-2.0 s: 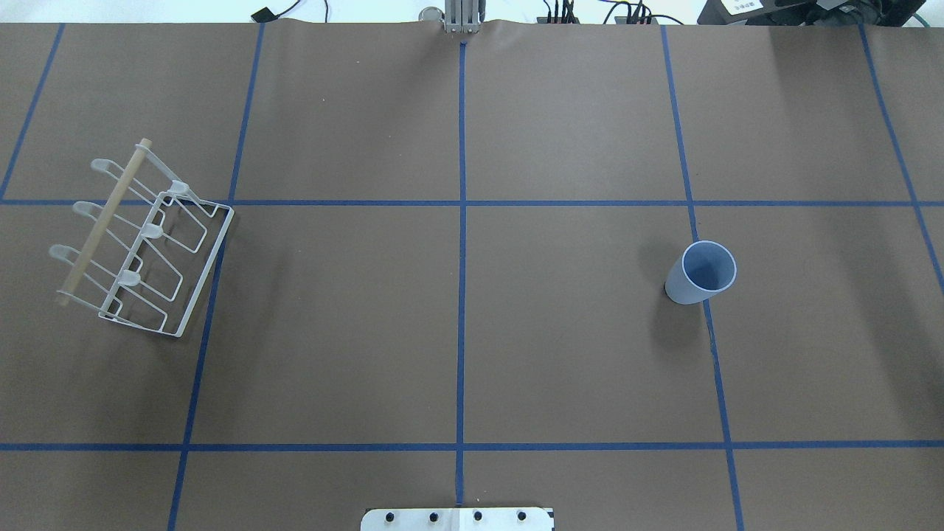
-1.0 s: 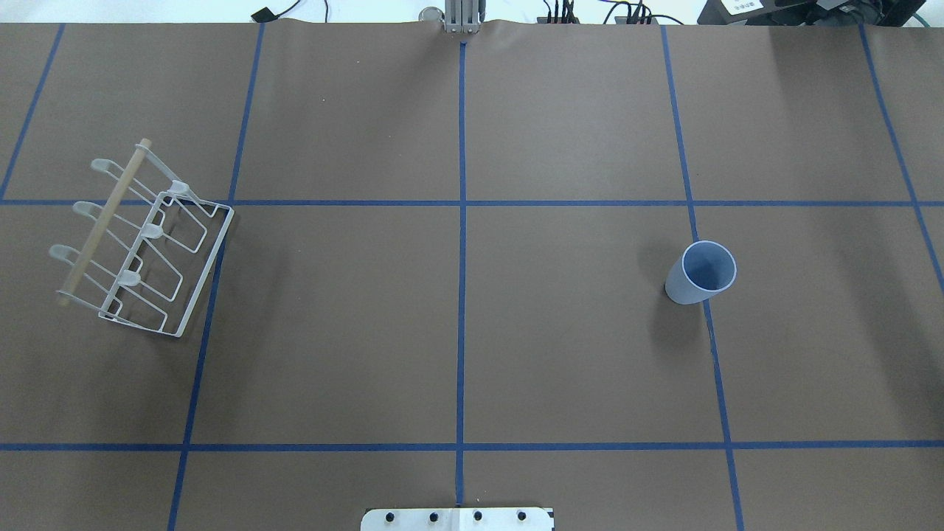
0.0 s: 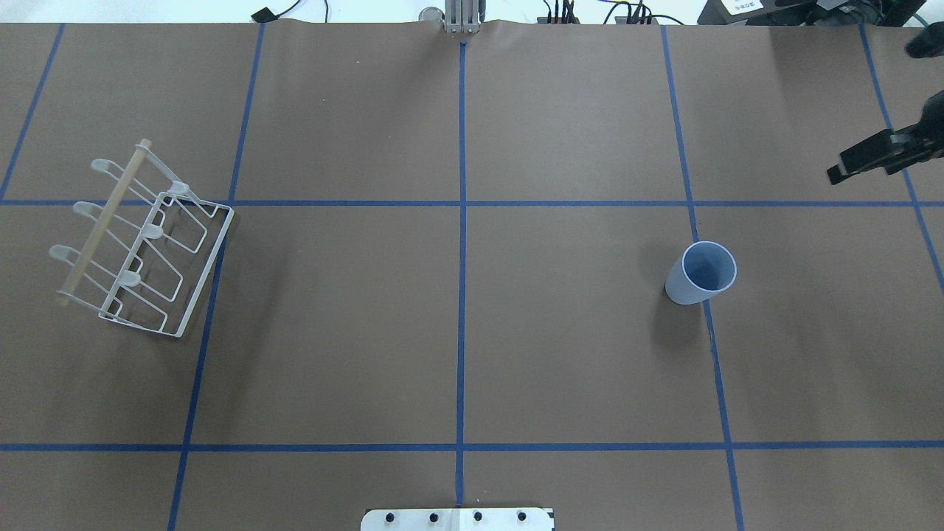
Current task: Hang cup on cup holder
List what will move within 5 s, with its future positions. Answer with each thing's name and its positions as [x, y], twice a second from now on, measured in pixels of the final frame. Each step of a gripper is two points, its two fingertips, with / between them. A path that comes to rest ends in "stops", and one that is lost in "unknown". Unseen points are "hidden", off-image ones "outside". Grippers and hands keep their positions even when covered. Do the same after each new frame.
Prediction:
light blue cup: [701, 273] [701, 273] [701, 273] [701, 273] [701, 273] [694, 268] [670, 258] [607, 209] [576, 182] [561, 170] [554, 176]
robot's left gripper: outside outside outside outside outside outside outside outside [2, 153]/[45, 139] [68, 157]/[99, 131] [157, 154]/[177, 112]
robot's right gripper: [839, 180]/[891, 170] [734, 221]/[784, 216] [720, 242]/[769, 237] [711, 258]/[759, 252] [710, 268]/[753, 262] [719, 270]/[723, 269] [697, 260]/[699, 259] [633, 211]/[635, 211] [603, 187]/[605, 187] [592, 180]/[593, 181] [586, 187]/[587, 188]

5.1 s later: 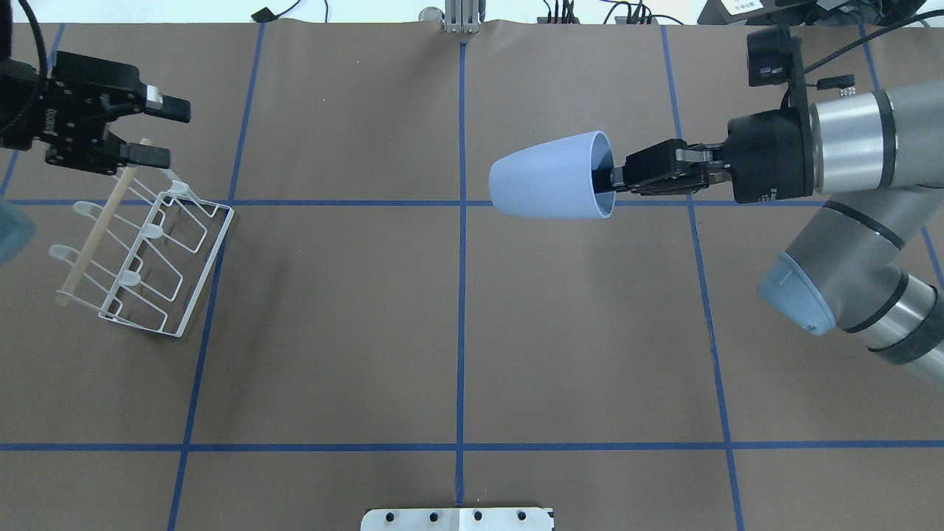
light blue cup: [553, 177] [543, 185] [533, 195] [527, 218] [524, 224] [520, 231] [516, 241] stops
robot's left gripper: [171, 158]/[190, 116] [265, 169]/[269, 112] [348, 179]/[335, 101] [417, 220]/[402, 139] [449, 252]/[437, 172] [463, 258]/[453, 177] [466, 259]/[457, 181] [472, 259]/[465, 192] [473, 259]/[469, 197] [475, 258]/[471, 201] [472, 261]/[468, 205]
robot's right gripper: [585, 188]/[586, 188] [580, 195]/[581, 196] [561, 205]/[561, 206] [552, 225]/[551, 226] [549, 231]/[548, 232] [547, 237]/[546, 237] [541, 248]/[541, 249] [537, 256]/[537, 256] [537, 255]/[537, 255] [538, 246]/[536, 250] [563, 233]/[550, 247]

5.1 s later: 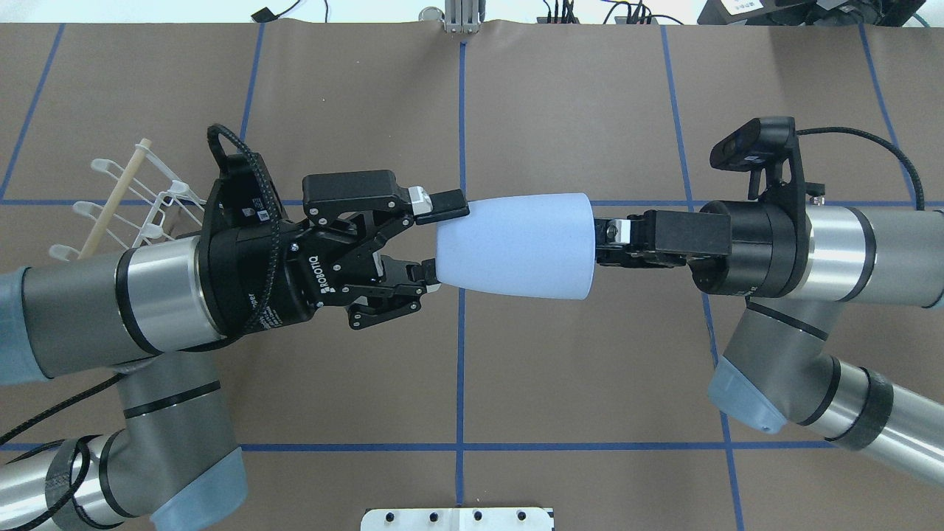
light blue cup: [516, 245] [497, 223] [431, 176] [339, 114] [232, 103] [190, 118] [155, 136] [153, 151] [161, 158] [168, 165] [173, 176]
robot's left gripper: [471, 262]/[468, 207] [459, 254]/[460, 203] [390, 169]/[406, 124] [294, 104]/[323, 72] [189, 74]/[232, 61] [100, 83]/[152, 88] [106, 102]/[158, 114] [122, 117]/[172, 130] [138, 126]/[185, 138] [140, 131]/[186, 143] [149, 145]/[194, 158]
robot's right gripper: [566, 233]/[552, 247] [632, 200]/[620, 216] [717, 144]/[717, 155] [782, 81]/[809, 84] [880, 64]/[934, 43] [918, 115]/outside [935, 159]/outside [938, 174]/outside [940, 178]/outside stops

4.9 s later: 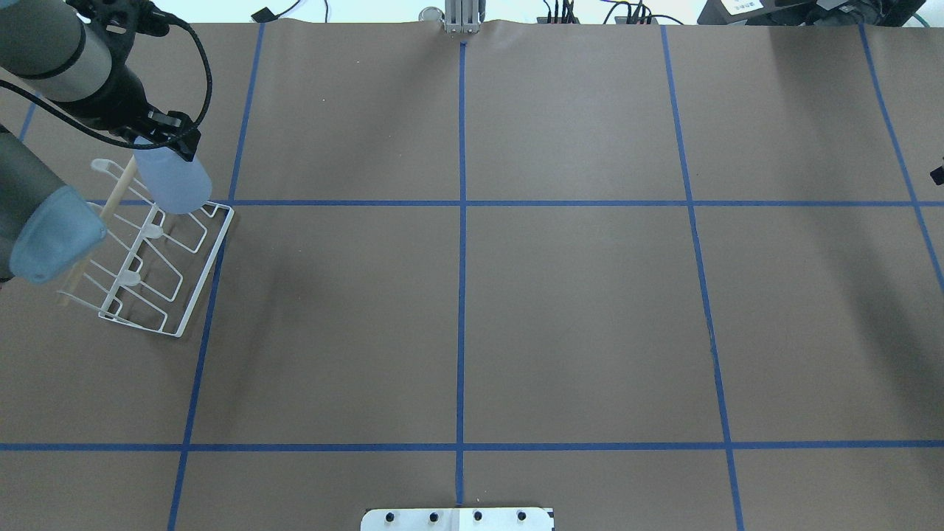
light blue cup: [173, 174] [180, 188] [196, 208] stops
robot's left gripper: [147, 143]/[192, 155] [152, 155]/[197, 167] [130, 147]/[193, 165] [54, 109]/[123, 125] outside outside outside outside outside stops
robot's right gripper: [939, 182]/outside [938, 183]/outside outside outside outside outside outside stops

